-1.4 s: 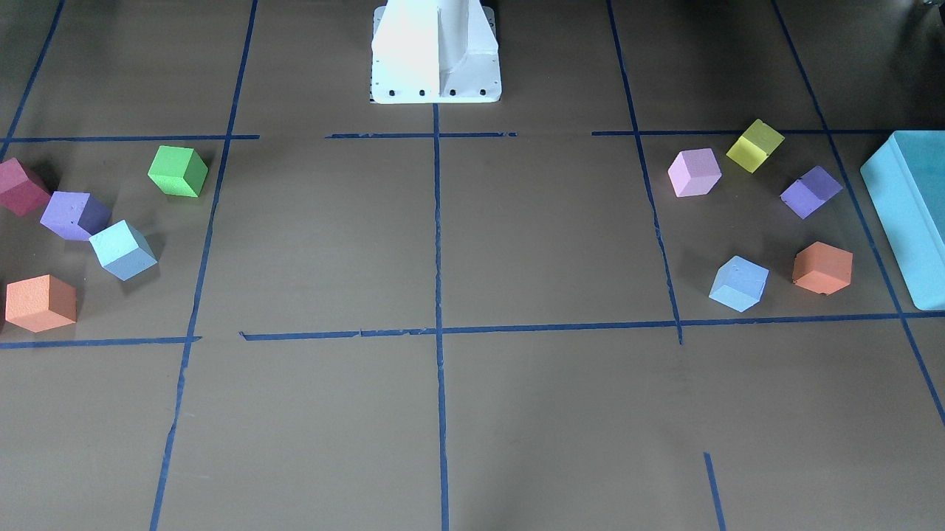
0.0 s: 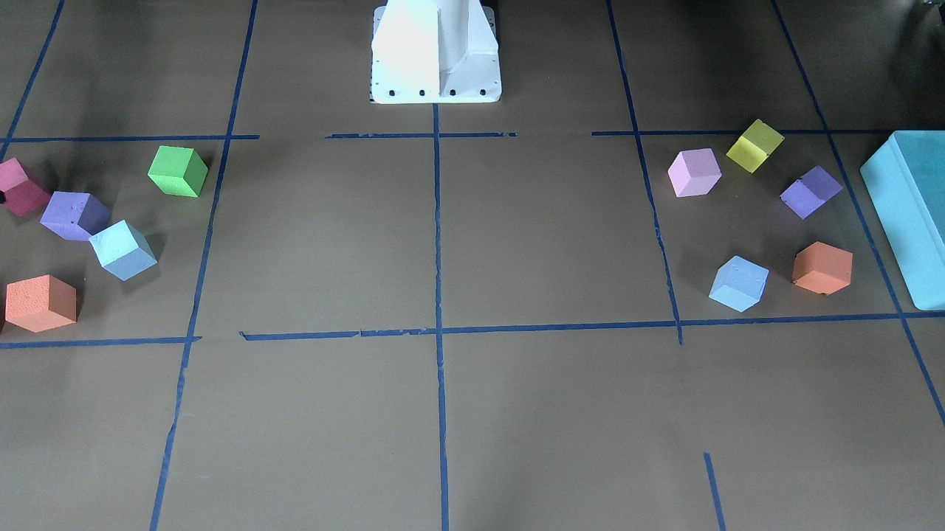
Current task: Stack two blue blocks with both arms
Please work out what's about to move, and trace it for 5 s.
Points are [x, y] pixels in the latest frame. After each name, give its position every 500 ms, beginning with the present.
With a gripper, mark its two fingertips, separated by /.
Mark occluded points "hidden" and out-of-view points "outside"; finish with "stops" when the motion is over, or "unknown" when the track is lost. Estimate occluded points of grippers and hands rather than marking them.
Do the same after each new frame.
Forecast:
light blue block: [123, 249] [123, 249] [123, 249] [123, 249] [127, 248] [151, 250] [240, 262] [346, 269] [443, 275] stops
robot's right gripper: [3, 201]/outside [110, 229]/[50, 255] [144, 237]/[86, 258] [143, 238]/[87, 260] [150, 239]/[99, 260] [157, 246]/[126, 260] [252, 261]/[219, 269] [403, 277]/[371, 276] [457, 274]/[426, 272] [468, 270]/[421, 269] [455, 278]/[397, 279]

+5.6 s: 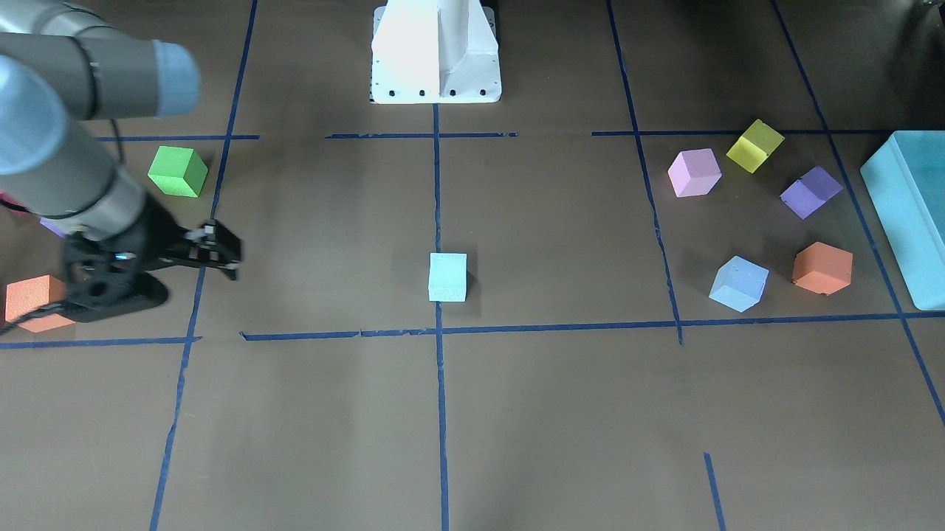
light blue block: [738, 283] [738, 283] [738, 283] [738, 283] [738, 283] [738, 283] [726, 286] [692, 295] [649, 299] [541, 271] [449, 247]
robot's left gripper: outside outside outside/[913, 235] [825, 267]/[773, 241] [788, 272]/[740, 245] [775, 287]/[727, 264] [761, 292]/[715, 271] [734, 300]/[706, 287] [664, 310]/[633, 300] [534, 274]/[501, 270] [461, 248]/[431, 245]
robot's right gripper: [239, 273]/[170, 289] [30, 243]/outside outside outside outside stops

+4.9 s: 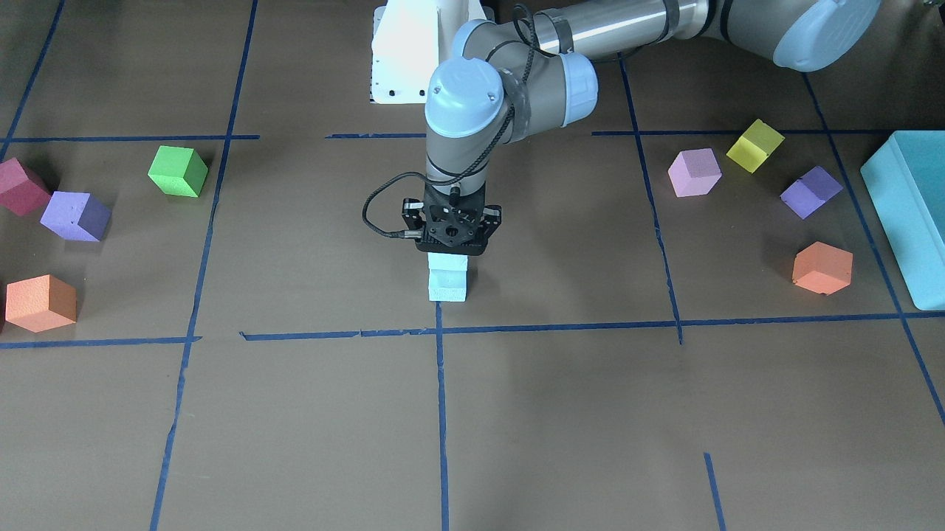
robot's left gripper: [464, 249]/[434, 246] [462, 254]/[432, 250] [462, 261]/[431, 258] [458, 264]/[426, 261] [462, 265]/[428, 262] [471, 265]/[421, 260] [494, 262]/[435, 255] [655, 253]/[596, 235] [888, 221]/[828, 205] outside outside

